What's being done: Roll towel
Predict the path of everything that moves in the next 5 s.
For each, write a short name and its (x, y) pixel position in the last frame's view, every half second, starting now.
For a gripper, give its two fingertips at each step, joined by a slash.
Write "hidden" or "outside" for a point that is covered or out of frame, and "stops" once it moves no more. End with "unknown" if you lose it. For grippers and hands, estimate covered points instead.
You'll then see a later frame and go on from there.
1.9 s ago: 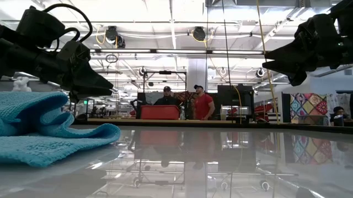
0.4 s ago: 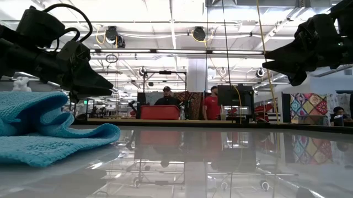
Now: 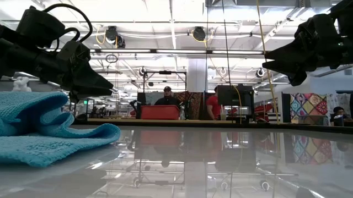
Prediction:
blue towel: (45, 129) (45, 129) (45, 129) (45, 129) (45, 129) (45, 129) (45, 129) (45, 129) (48, 129) (92, 113) (146, 93)
robot's right gripper: (264, 57)/(262, 65) (264, 57)/(262, 65) (264, 56)/(262, 65) (268, 48)/(263, 60) outside outside/(164, 12) (140, 35)/(112, 56) (80, 87)/(67, 94) (94, 156)/(87, 151) (179, 115)/(179, 115) outside

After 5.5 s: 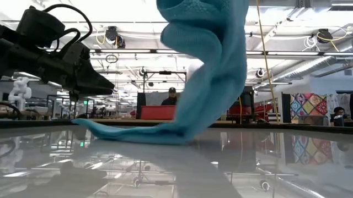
blue towel: (200, 73) (225, 77) (221, 77) (213, 78) (213, 80) (214, 80) (208, 74) (209, 79) (211, 86) (212, 93) (217, 107)
robot's left gripper: (113, 92)/(114, 86) (123, 69)/(125, 64) (165, 31)/(163, 20) (185, 14)/outside (175, 67)/(181, 58) (194, 83)/(200, 79) (184, 53)/(184, 52) outside outside (138, 63)/(138, 64) (145, 90)/(145, 90)
robot's right gripper: outside outside outside (222, 1)/(222, 1) (222, 1)/(222, 1) (222, 1)/(222, 1) (231, 2)/(231, 2) (227, 4)/(227, 4) (236, 8)/(236, 8) (268, 48)/(268, 48) (332, 36)/(291, 57)

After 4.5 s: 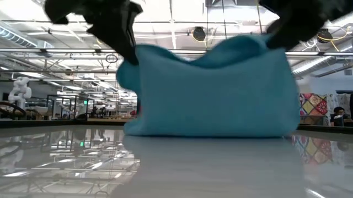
blue towel: (212, 93) (217, 107) (222, 120) (221, 121) (227, 111) (236, 98) (235, 106) (235, 114) (233, 130) stops
robot's left gripper: (138, 63)/(138, 64) (145, 90)/(145, 90) (152, 93)/(151, 93) (152, 96)/(152, 96) (142, 100)/(141, 100) (151, 83)/(151, 83) (156, 56)/(156, 56) (169, 94)/(169, 95) (179, 91)/(177, 98) (169, 103)/(167, 107) (177, 125)/(176, 131)
robot's right gripper: (268, 48)/(268, 48) (332, 36)/(291, 57) outside/(333, 92) (321, 142)/(298, 129) (302, 116)/(302, 116) (290, 41)/(290, 41) (273, 76)/(273, 76) (256, 90)/(256, 90) (275, 117)/(274, 111) (284, 109)/(279, 103) (269, 118)/(268, 114)

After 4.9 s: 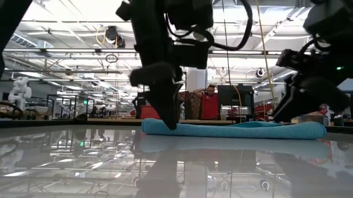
blue towel: (233, 130) (233, 130) (234, 130) (240, 129) (251, 129) (249, 130) (249, 130) (249, 130) (247, 131) (243, 131) (240, 131)
robot's left gripper: (177, 121)/(175, 126) (176, 128)/(175, 133) (176, 132)/(174, 138) (174, 133)/(172, 139) (173, 133)/(172, 139) (177, 110)/(177, 114) (182, 109)/(184, 113) (177, 127)/(178, 131) (171, 129)/(172, 133) (168, 129)/(168, 134) (160, 125)/(160, 130)
robot's right gripper: (274, 119)/(272, 116) (257, 117)/(257, 115) (260, 128)/(260, 125) (272, 119)/(272, 119) (275, 111)/(276, 110) (296, 96)/(293, 101) (321, 122)/(316, 127) (316, 134)/(312, 137) (302, 117)/(301, 117) (324, 100)/(324, 100) (342, 106)/(324, 110)

